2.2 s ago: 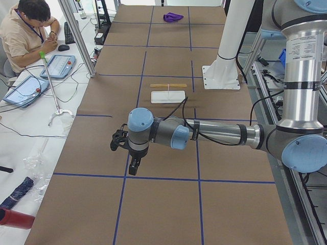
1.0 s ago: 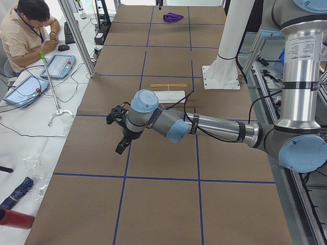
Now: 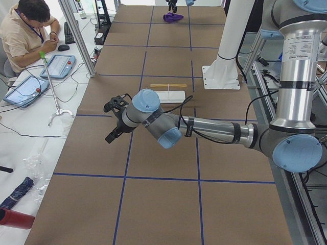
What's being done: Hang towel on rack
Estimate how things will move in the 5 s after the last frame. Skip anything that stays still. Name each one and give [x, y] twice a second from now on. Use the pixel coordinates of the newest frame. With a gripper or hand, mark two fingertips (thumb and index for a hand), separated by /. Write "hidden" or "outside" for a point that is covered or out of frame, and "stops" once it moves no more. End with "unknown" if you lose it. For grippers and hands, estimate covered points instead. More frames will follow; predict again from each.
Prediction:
purple towel: [173, 17] [173, 17] [173, 17] [173, 17] [172, 18] [168, 15] [163, 16] [158, 27] [153, 38] [154, 44] [155, 46]
robot's left gripper: [109, 140]/[123, 129] [108, 138]/[122, 127] [108, 137]/[122, 126] [108, 137]/[122, 126] [108, 138]/[122, 126] [108, 135]/[122, 124] [112, 131]/[126, 121] [120, 115]/[128, 101] [128, 84]/[130, 70] [140, 64]/[138, 52] [145, 56]/[141, 46]
robot's right gripper: [173, 16]/[169, 11] [177, 18]/[173, 15] [178, 20]/[175, 17] [177, 19]/[177, 19] [175, 17]/[175, 17] [168, 10]/[168, 10] [161, 0]/[161, 0] [153, 4]/[153, 4] [150, 23]/[150, 23] [152, 33]/[151, 33] [152, 35]/[151, 35]

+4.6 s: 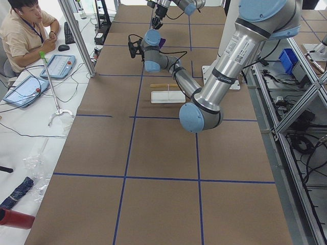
purple towel: [155, 45] [154, 46] [152, 48] [151, 49] [150, 50] [150, 50] [150, 50] [150, 50] [150, 51] [151, 60] [153, 71]
hand on the left: [52, 39]/[55, 40] [46, 34]/[47, 34] [31, 21]/[29, 22] [17, 8]/[11, 9] [15, 7]/[10, 8] [15, 7]/[10, 8] [15, 7]/[10, 8] [15, 7]/[9, 8] stops
robot's left gripper: [142, 61]/[139, 50] [146, 55]/[141, 45] [148, 51]/[142, 40] [148, 49]/[142, 38] [149, 49]/[142, 38] [150, 49]/[144, 38] [149, 49]/[145, 41] [147, 47]/[146, 45] [146, 47]/[146, 46] [146, 47]/[146, 47] [152, 56]/[152, 55]
robot's right gripper: [152, 34]/[152, 34] [151, 35]/[151, 35] [151, 33]/[151, 33] [151, 32]/[151, 32] [150, 31]/[150, 31] [150, 31]/[150, 31] [150, 31]/[150, 31] [150, 31]/[150, 31] [150, 32]/[150, 32] [153, 35]/[151, 32] [152, 31]/[150, 25]

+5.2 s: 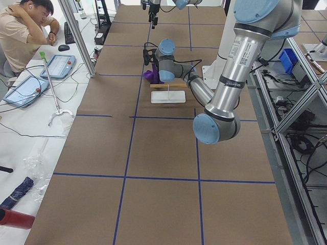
purple towel: [154, 76] [155, 84] [156, 88] [158, 89] stops
hand on the left: [13, 7]/[7, 9] [15, 7]/[8, 9] [25, 15]/[21, 17] [42, 29]/[43, 31] [53, 38]/[57, 40] stops
robot's left gripper: [155, 63]/[155, 63] [158, 85]/[158, 84] [154, 95]/[154, 94] [146, 108]/[151, 98] [128, 132]/[138, 120] [127, 158]/[135, 143] [139, 173]/[144, 157] [141, 175]/[146, 158] [146, 178]/[154, 162] [149, 176]/[154, 159] [148, 176]/[153, 158]
robot's right gripper: [153, 28]/[150, 22] [155, 21]/[152, 14] [158, 14]/[156, 7] [159, 5]/outside [162, 5]/[161, 0] [166, 4]/outside stops

